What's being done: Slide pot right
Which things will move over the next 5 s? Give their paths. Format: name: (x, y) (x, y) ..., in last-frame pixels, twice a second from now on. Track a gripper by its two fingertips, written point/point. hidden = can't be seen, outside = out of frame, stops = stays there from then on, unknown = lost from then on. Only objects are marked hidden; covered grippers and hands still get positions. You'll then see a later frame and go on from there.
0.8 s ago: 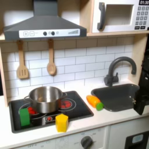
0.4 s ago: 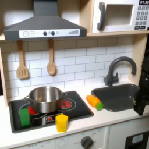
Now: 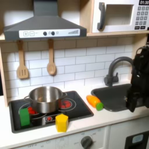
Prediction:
gripper: (131, 110)/(144, 106) (115, 104)/(128, 100) (101, 98)/(114, 95) (87, 94)/(100, 91) (76, 89)/(88, 87) (67, 88)/(79, 86) (58, 87)/(70, 84) (54, 87)/(65, 85) (48, 88)/(59, 86) (44, 91)/(56, 89) (43, 93)/(54, 91)

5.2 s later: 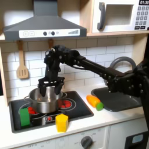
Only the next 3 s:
steel pot: (46, 100) (47, 100) (54, 99) (61, 99) (68, 98) (71, 98) (71, 98)
gripper: (43, 94)/(54, 92) (46, 97)/(57, 95) (53, 100)/(64, 98) (59, 97)/(70, 96) (67, 94)/(78, 93) (70, 92)/(81, 91) (74, 82)/(86, 82)

